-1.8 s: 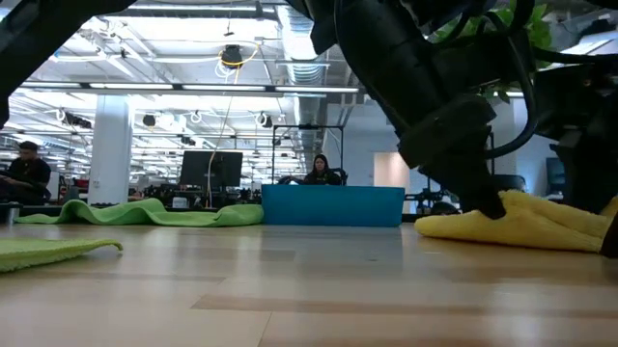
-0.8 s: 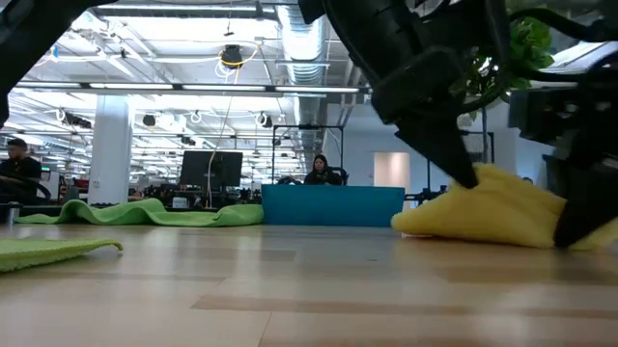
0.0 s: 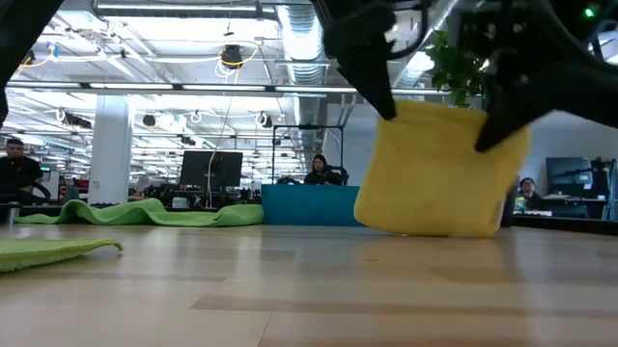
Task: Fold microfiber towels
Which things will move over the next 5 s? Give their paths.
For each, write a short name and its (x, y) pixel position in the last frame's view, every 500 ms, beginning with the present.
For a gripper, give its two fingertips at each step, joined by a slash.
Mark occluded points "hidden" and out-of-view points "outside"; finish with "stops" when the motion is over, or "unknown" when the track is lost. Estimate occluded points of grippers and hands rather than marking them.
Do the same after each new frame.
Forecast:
yellow microfiber towel: (440, 169) (393, 159) (346, 149) (342, 152) (331, 164) (330, 164) (328, 164) (334, 169) (341, 176) (346, 193) (346, 196)
robot's left gripper: (385, 118)/(385, 118) (344, 86)/(344, 86) (299, 119)/(299, 119) (299, 131)/(299, 131) (294, 138)/(294, 138) (293, 147)/(293, 147) (293, 149)/(293, 149) (299, 163)/(299, 163) (291, 168)/(293, 169) (292, 168)/(300, 172) (319, 170)/(323, 172)
robot's right gripper: (481, 148)/(481, 147) (435, 97)/(435, 97) (370, 122)/(370, 122) (360, 129)/(360, 129) (351, 152)/(351, 152) (348, 153)/(348, 153) (345, 155)/(345, 154) (352, 160)/(352, 159) (352, 161)/(354, 159) (349, 161)/(355, 155) (356, 117)/(364, 114)

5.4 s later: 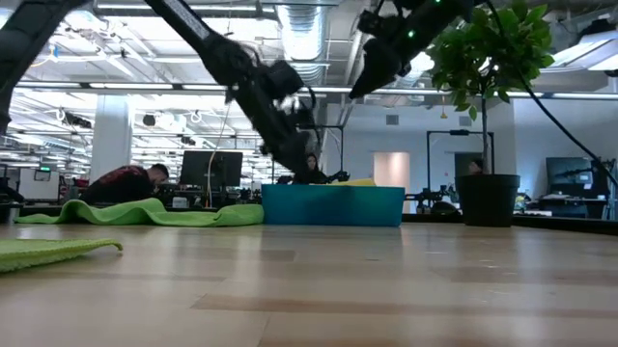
green microfiber towel: (143, 215) (143, 215) (143, 215) (143, 215) (143, 215) (143, 215) (143, 215) (149, 216) (135, 212) (107, 206) (97, 203)
robot's left gripper: (304, 177)/(310, 178) (245, 135)/(247, 135) (155, 147)/(159, 149) (97, 178)/(96, 183) (83, 186)/(84, 192) (71, 199)/(71, 210) (55, 215)/(52, 224) (93, 211)/(93, 211) (77, 192)/(77, 192) (42, 161)/(42, 161) (5, 159)/(5, 159)
robot's right gripper: (350, 97)/(356, 95) (360, 67)/(361, 68) (364, 57)/(360, 59) (361, 41)/(357, 46) (360, 44)/(357, 49) (361, 45)/(357, 49) (361, 45)/(357, 49) (366, 51)/(361, 54) (355, 98)/(345, 94) (303, 150)/(291, 135) (261, 195)/(254, 176)

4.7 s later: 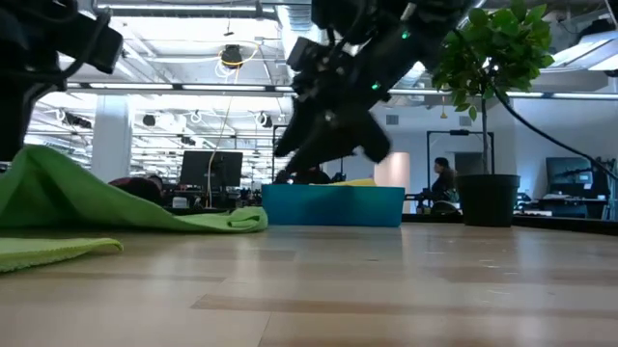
robot's right gripper: (286, 172)/(275, 155) (243, 195)/(237, 179) (243, 176)/(234, 168) (237, 199)/(229, 189) (251, 207)/(242, 199) (249, 205)/(241, 197) (248, 231)/(239, 222) (248, 222)/(245, 219) (246, 204)/(244, 203) (254, 211)/(251, 209) (256, 213)/(253, 211)

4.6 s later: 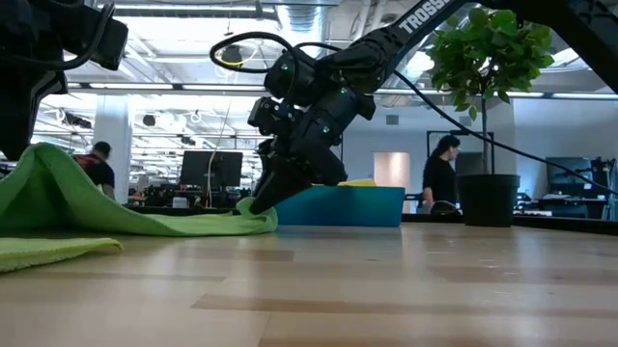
green microfiber towel: (100, 203) (107, 201) (113, 198) (120, 196) (127, 207) (135, 219) (136, 209) (132, 184) (152, 165) (196, 161) (319, 203)
robot's left gripper: (16, 159)/(16, 159) (13, 159)/(13, 159) outside outside (58, 178)/(58, 178) outside (19, 165)/(19, 165) outside (40, 111)/(40, 111) (99, 102)/(99, 102) (58, 101)/(58, 101)
robot's right gripper: (254, 211)/(250, 209) (256, 213)/(255, 213) (257, 196)/(257, 195) (229, 162)/(229, 162) (256, 185)/(256, 185) (297, 183)/(297, 184) (269, 156)/(269, 156) (271, 150)/(271, 149) (291, 98)/(291, 98) (346, 102)/(346, 102) (402, 89)/(402, 89)

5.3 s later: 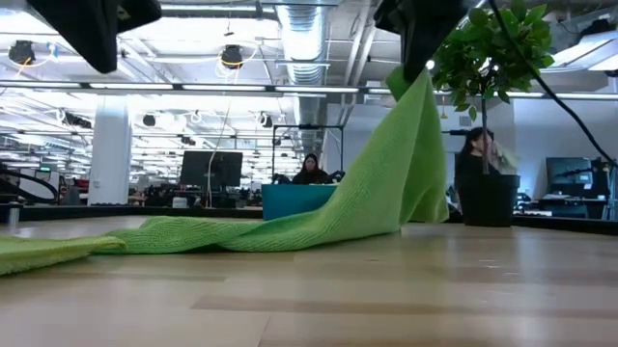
green microfiber towel: (343, 199) (344, 198) (344, 198) (344, 198) (346, 199) (346, 199) (329, 194) (320, 191) (327, 199) (334, 206) (335, 207)
robot's left gripper: (108, 71)/(108, 71) (120, 108)/(120, 108) (142, 120)/(135, 117) (140, 226)/(115, 238) (165, 216)/(147, 226) (171, 233)/(160, 243) (150, 198)/(150, 198) (183, 147)/(183, 147) (172, 147)/(171, 147) (194, 155)/(194, 155) (218, 158)/(218, 158)
robot's right gripper: (411, 79)/(411, 79) (414, 77)/(413, 77) (407, 74)/(406, 75) (410, 76)/(409, 76) (409, 75)/(408, 76) (413, 76)/(411, 77) (412, 78)/(411, 79) (411, 86)/(411, 86) (473, 112)/(472, 112) (482, 162)/(482, 162) (441, 154)/(441, 153)

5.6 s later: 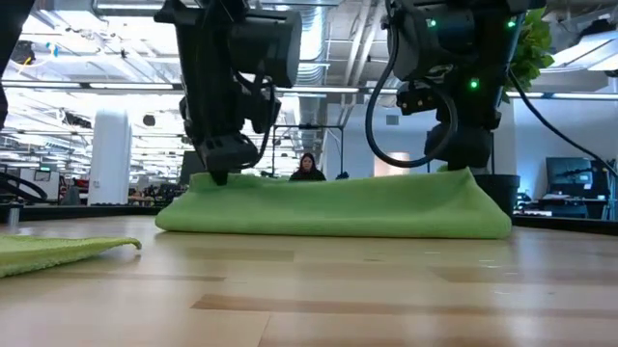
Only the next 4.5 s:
green microfiber towel: (336, 208) (337, 213) (339, 219) (340, 223) stops
robot's left gripper: (219, 182)/(219, 182) (231, 187)/(235, 193) (219, 186)/(223, 196) (177, 163)/(178, 176) (188, 168)/(188, 182) (204, 184)/(199, 198) (207, 211)/(200, 223) (214, 218)/(207, 228) (215, 226)/(208, 232) (217, 213)/(217, 213)
robot's right gripper: (453, 173)/(453, 173) (452, 179)/(454, 169) (452, 175)/(458, 159) (430, 116)/(436, 110) (438, 83)/(439, 85) (460, 73)/(450, 76) (463, 74)/(450, 76) (463, 75)/(450, 76) (464, 75)/(451, 77) (481, 137)/(471, 125)

